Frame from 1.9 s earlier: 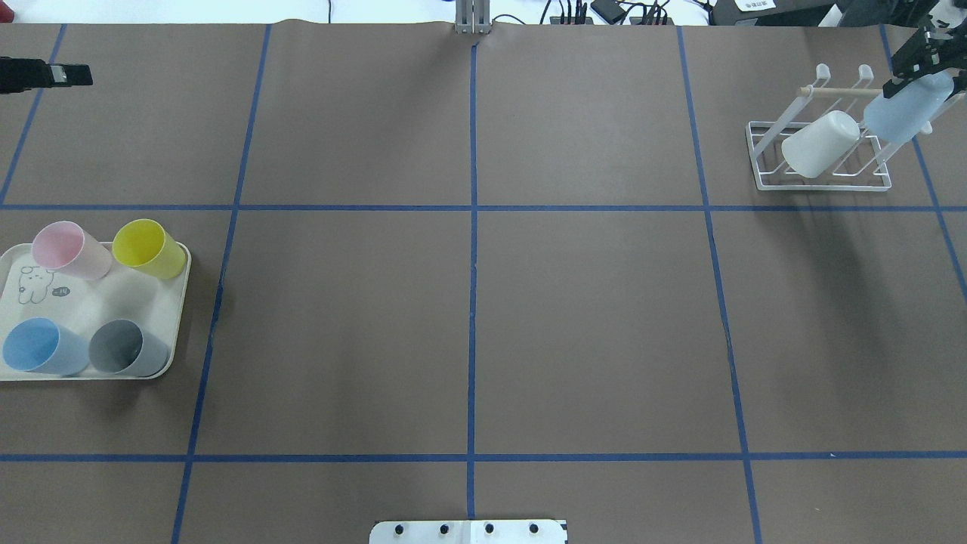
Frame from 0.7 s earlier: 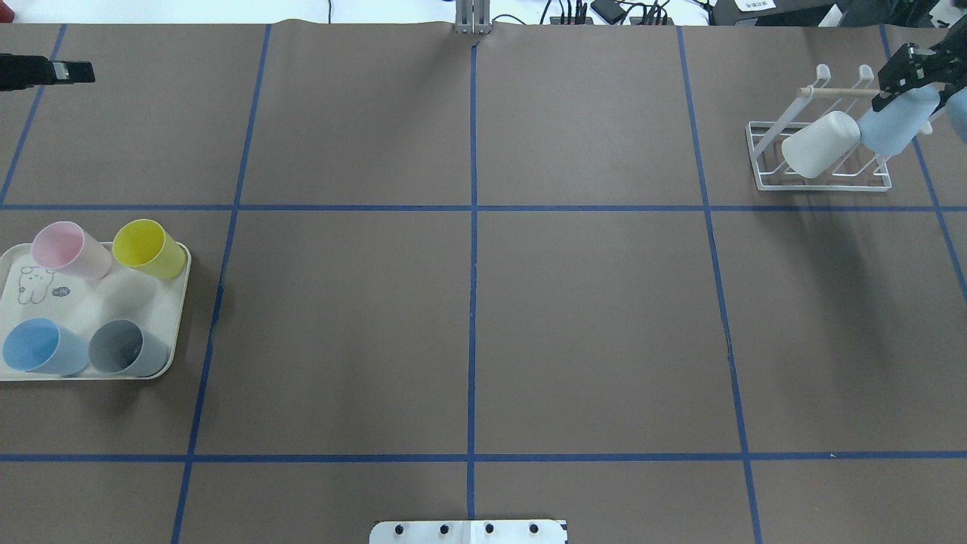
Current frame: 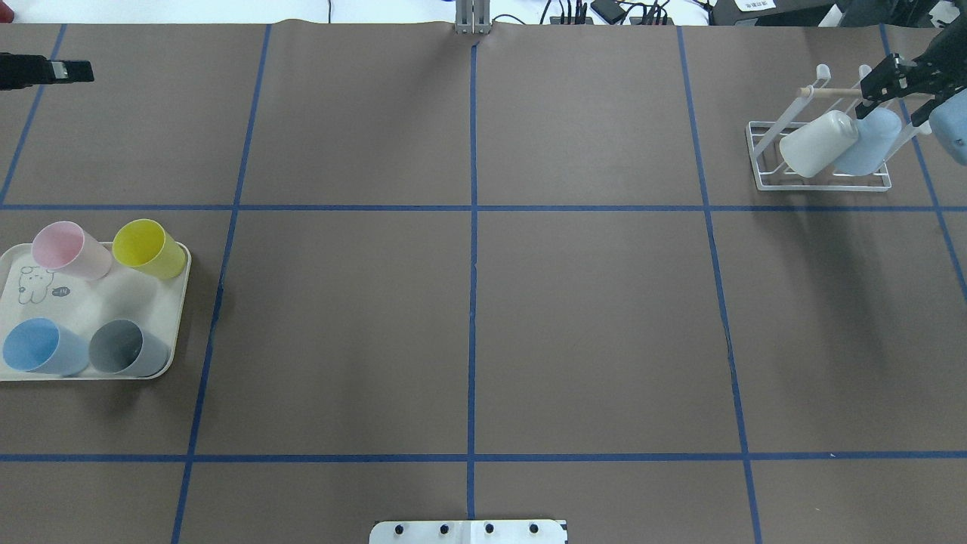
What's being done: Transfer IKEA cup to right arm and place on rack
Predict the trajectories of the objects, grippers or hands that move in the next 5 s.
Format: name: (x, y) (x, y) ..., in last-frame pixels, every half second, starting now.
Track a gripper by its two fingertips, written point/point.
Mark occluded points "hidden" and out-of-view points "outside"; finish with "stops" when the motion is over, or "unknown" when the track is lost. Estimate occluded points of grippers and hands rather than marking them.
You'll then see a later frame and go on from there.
light blue cup: (45, 348) (45, 348) (45, 348) (45, 348) (45, 348) (45, 348) (45, 348) (48, 349) (19, 308) (80, 239) (161, 179)
robot's left gripper: (73, 74)/(91, 72) (64, 69)/(85, 70) outside/(23, 100) outside/(8, 193) outside/(12, 245) outside/(14, 298) (2, 329)/(46, 344) (23, 345)/(43, 351) outside outside (153, 185)/(154, 185)
robot's right gripper: (862, 116)/(909, 122) (856, 102)/(913, 109) (812, 104)/(870, 119) (741, 148)/(800, 165) (725, 160)/(784, 176) (723, 164)/(782, 180) (723, 164)/(783, 180) (724, 164)/(784, 180) (725, 163)/(784, 179) (714, 165)/(774, 181) (671, 181)/(731, 200)

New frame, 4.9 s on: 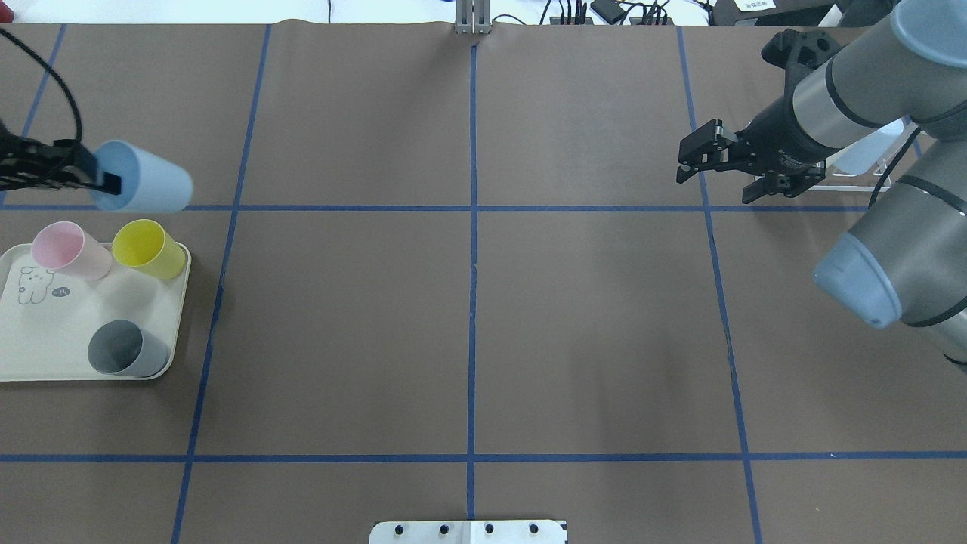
light blue cup: (142, 178) (274, 181) (406, 183) (453, 180) (487, 186) (502, 198) (518, 210) (533, 222) (541, 226) (547, 228) (567, 211)
robot's left gripper: (121, 188)/(123, 188) (328, 199)/(329, 198) (398, 205)/(398, 203) (447, 201)/(447, 199) (481, 219)/(481, 217) (498, 229)/(498, 226) (512, 245)/(512, 243) (518, 252)/(518, 250) (530, 257)/(530, 255) (532, 262)/(531, 245) (486, 255)/(475, 192)
robot's right gripper: (681, 178)/(741, 196) (604, 184)/(656, 219) (580, 155)/(612, 212) (575, 143)/(582, 218) (567, 160)/(559, 240) (567, 161)/(556, 244) (563, 171)/(553, 254) (567, 171)/(554, 256) (563, 175)/(551, 256) (554, 185)/(545, 247) (571, 174)/(560, 234)

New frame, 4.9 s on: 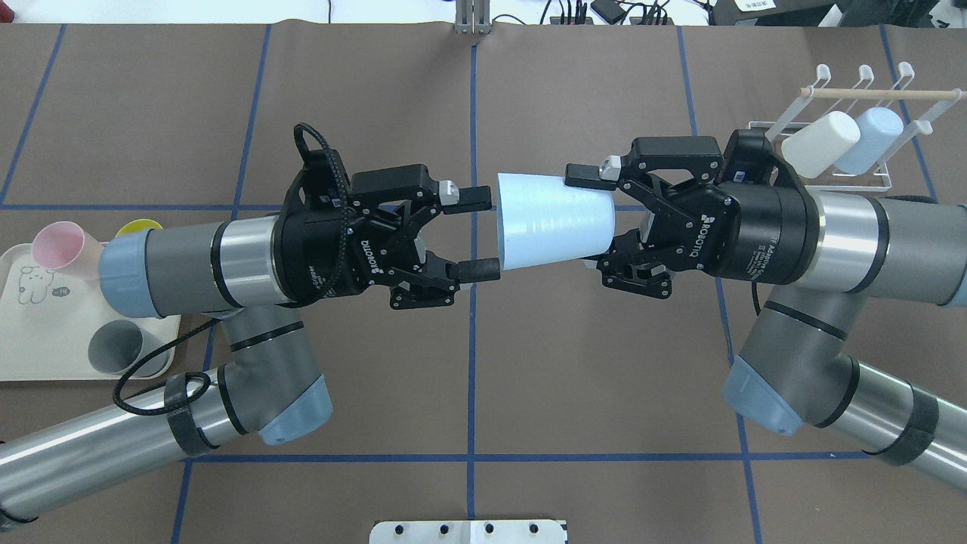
light blue cup: (554, 219) (638, 166) (772, 118) (914, 77) (959, 111) (961, 126) (956, 126) (964, 124) (965, 119) stops
robot's left gripper: (498, 259)/(489, 200) (432, 209)/(421, 153) (415, 184)/(406, 133) (413, 182)/(413, 139) (412, 184)/(413, 142) (407, 189)/(407, 148) (399, 194)/(399, 154) stops
robot's right gripper: (565, 178)/(555, 239) (640, 138)/(638, 182) (758, 84)/(777, 113) (906, 57)/(943, 65) (965, 93)/outside (958, 115)/outside (952, 108)/outside (962, 104)/outside (964, 99)/outside (957, 92)/outside (955, 97)/outside

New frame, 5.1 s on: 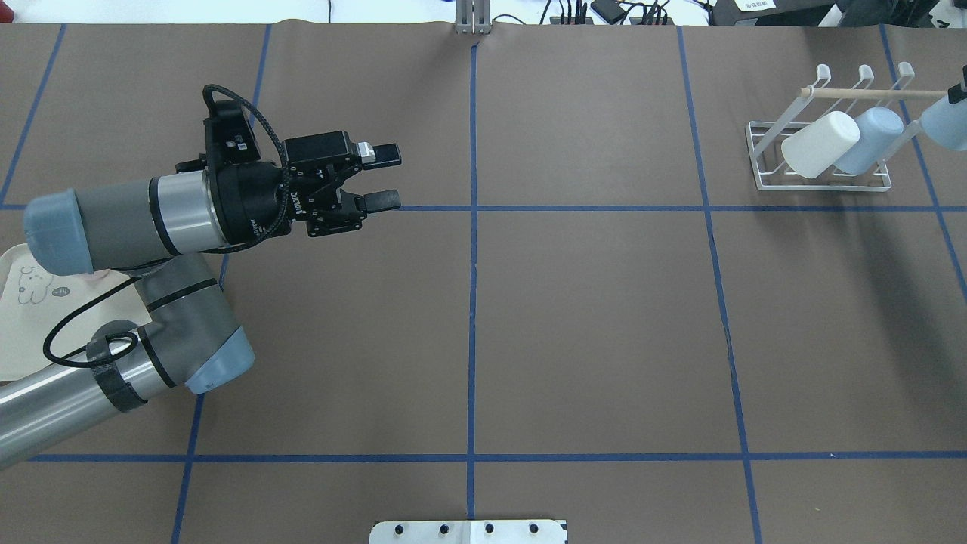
light blue cup: (959, 118) (952, 125) (945, 132) (938, 137) (922, 144) (912, 147) stops
robot's left gripper: (399, 195)/(399, 155) (399, 196)/(399, 156) (400, 195)/(399, 155) (399, 194)/(398, 153) (397, 189)/(397, 149) (348, 157)/(357, 131) (224, 103)/(249, 95) (105, 67)/(146, 78) (76, 105)/(123, 122) (49, 163)/(92, 183) (23, 203)/(66, 222)
robot's right gripper: (953, 98)/outside (940, 105)/outside (935, 114)/outside (923, 122)/(963, 124) (917, 124)/outside (907, 109)/(963, 114) (877, 97)/(934, 109) (831, 122)/(887, 138) (814, 134)/(870, 149) stops

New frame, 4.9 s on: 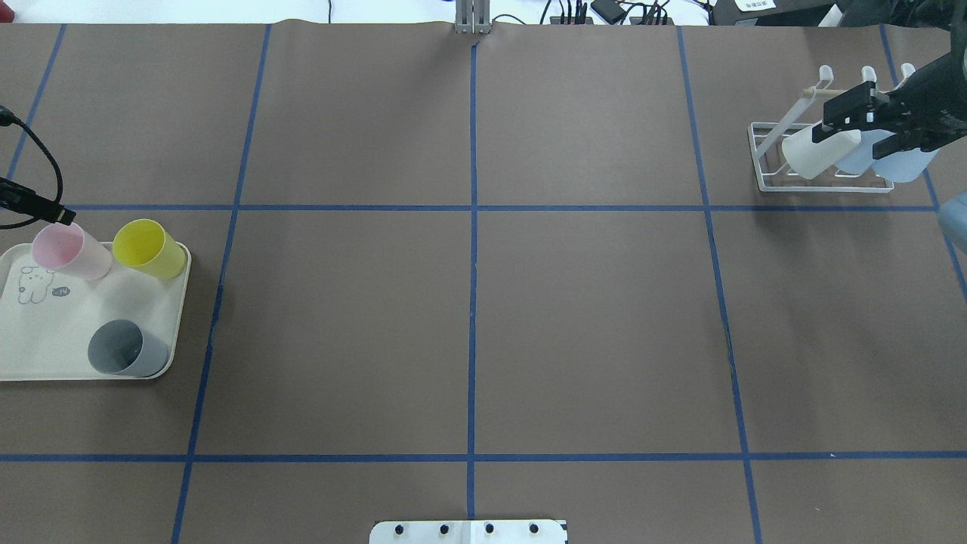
pink cup: (71, 249) (71, 249) (71, 249) (72, 249) (41, 225) (10, 185) (108, 149) (240, 159) (381, 185) (433, 185) (434, 175)
robot's left gripper: (29, 199)/(71, 218) (11, 208)/(55, 226) (25, 223)/(65, 240) (45, 234)/(62, 241) (20, 218)/(22, 218) outside (43, 129)/(45, 129) (214, 158)/(216, 158) (354, 194)/(355, 193) (426, 196)/(428, 195) (426, 196)/(426, 194)
robot's right gripper: (816, 138)/(872, 152) (819, 142)/(875, 157) (820, 143)/(876, 158) (820, 143)/(876, 158) (819, 142)/(876, 157) (805, 144)/(861, 159) (743, 151)/(800, 169) (700, 130)/(756, 157) (637, 125)/(692, 164) (600, 109)/(645, 164) (574, 96)/(605, 168)

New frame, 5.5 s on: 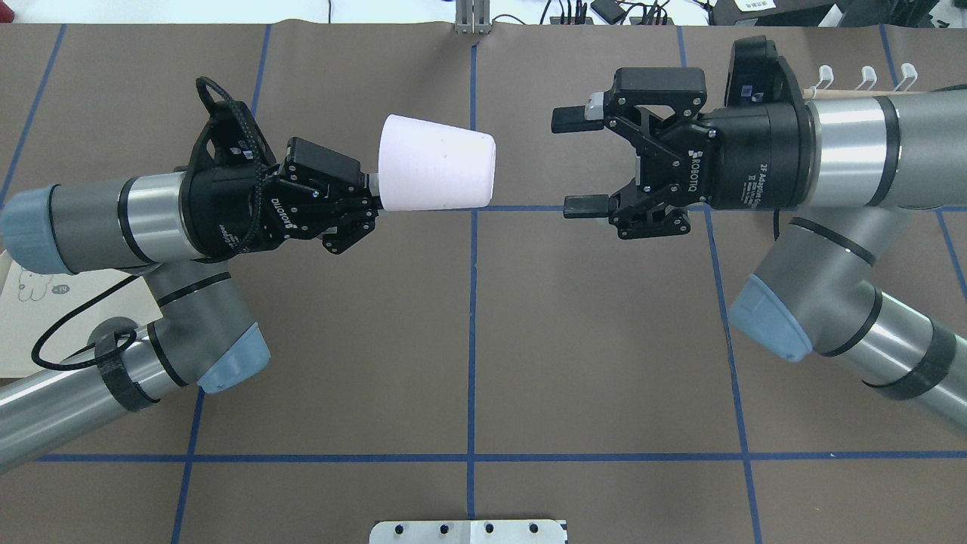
pink cup: (435, 165) (462, 180) (485, 193) (494, 198) (497, 192) (519, 167) (577, 113) (683, 53) (759, 21) hidden (840, 0)
robot's left gripper: (419, 192)/(418, 190) (443, 204)/(442, 202) (466, 222)/(466, 220) (474, 222)/(474, 220) (473, 234)/(466, 200) (437, 203)/(420, 139) (370, 172)/(362, 130) (316, 137)/(323, 107) (214, 102)/(230, 89) (164, 97)/(187, 91) (156, 97)/(181, 91)
robot's right gripper: (551, 126)/(564, 203) (533, 145)/(534, 225) (524, 156)/(524, 236) (513, 171)/(513, 234) (510, 174)/(511, 231) (536, 145)/(534, 200) (574, 104)/(590, 140) (679, 43)/(712, 67) outside outside outside/(877, 3)

